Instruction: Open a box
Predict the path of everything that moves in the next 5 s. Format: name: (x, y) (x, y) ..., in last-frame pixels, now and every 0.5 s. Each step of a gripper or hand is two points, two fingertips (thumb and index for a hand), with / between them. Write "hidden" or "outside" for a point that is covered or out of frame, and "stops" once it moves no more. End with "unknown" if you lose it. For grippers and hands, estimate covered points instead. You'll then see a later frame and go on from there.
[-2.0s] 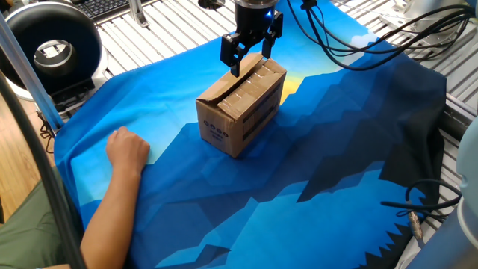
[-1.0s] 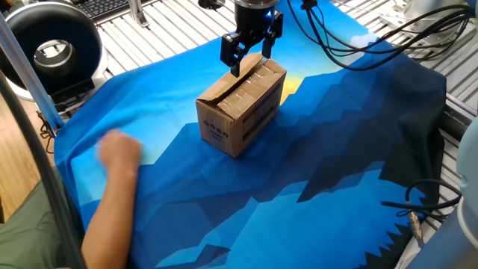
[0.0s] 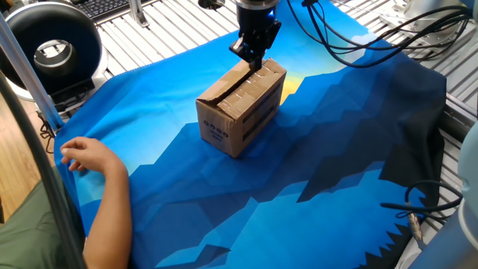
gripper: (253, 69)/(253, 68) (253, 69)/(254, 68) (253, 69)/(253, 69) (252, 70)/(253, 69) (252, 70)/(253, 69) (252, 69)/(252, 69) (252, 69)/(252, 69) (252, 71)/(252, 71) (250, 73)/(250, 73) (246, 73)/(246, 73) (243, 75)/(243, 75)

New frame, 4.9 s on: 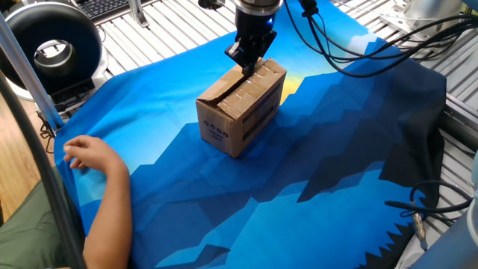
human hand: (64, 148)/(65, 160) (65, 147)/(65, 159) (65, 146)/(66, 159) (91, 116)/(85, 116) (81, 133)/(78, 142) stops
gripper: (244, 75)/(244, 75) (243, 74)/(243, 73) (244, 72)/(245, 72) (245, 72)/(246, 72) (246, 72)/(246, 71) (249, 73)/(250, 73) (253, 80)/(254, 80) (252, 86)/(253, 85) (250, 89)/(251, 89) (247, 89)/(247, 88) (240, 79)/(241, 79)

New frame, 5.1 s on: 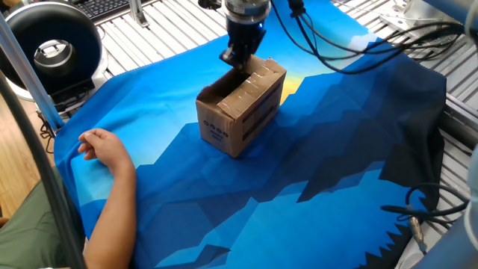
gripper: (238, 72)/(238, 72) (225, 57)/(226, 57) (214, 53)/(214, 53) (226, 55)/(226, 54) (235, 63)/(236, 63) (234, 73)/(235, 73) (228, 77)/(228, 76) (216, 69)/(217, 69) (205, 63)/(205, 63) (195, 65)/(195, 64) (192, 70)/(192, 70)

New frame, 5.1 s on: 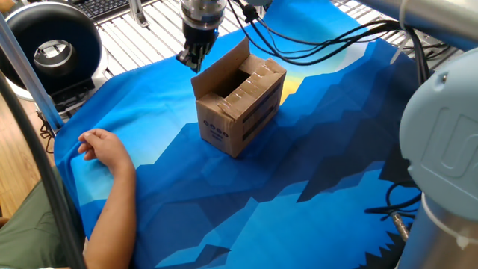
gripper: (192, 71)/(192, 71) (197, 61)/(197, 61) (202, 41)/(202, 40) (214, 58)/(214, 57) (224, 74)/(225, 74) (227, 82)/(227, 82) (217, 81)/(218, 81) (209, 77)/(209, 77) (197, 74)/(198, 74) (194, 80)/(194, 80) (194, 83)/(194, 83)

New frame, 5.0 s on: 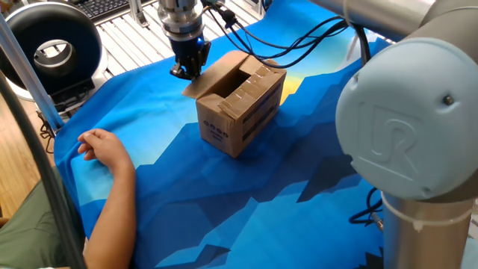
gripper: (194, 83)/(194, 83) (191, 72)/(191, 72) (209, 49)/(209, 48) (228, 40)/(229, 40) (233, 65)/(233, 65) (231, 77)/(232, 77) (230, 84)/(230, 84) (235, 91)/(236, 91) (241, 94)/(241, 94) (244, 90)/(245, 90) (251, 87)/(251, 87)

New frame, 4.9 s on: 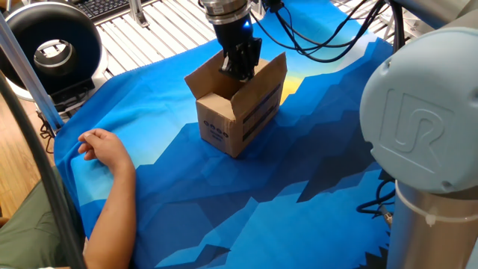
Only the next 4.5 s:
gripper: (249, 88)/(249, 87) (256, 89)/(257, 88) (259, 97)/(259, 96) (255, 108)/(255, 107) (252, 106)/(252, 105) (247, 93)/(248, 93) (234, 83)/(234, 82) (233, 80)/(233, 80) (236, 81)/(236, 80) (243, 74)/(243, 73)

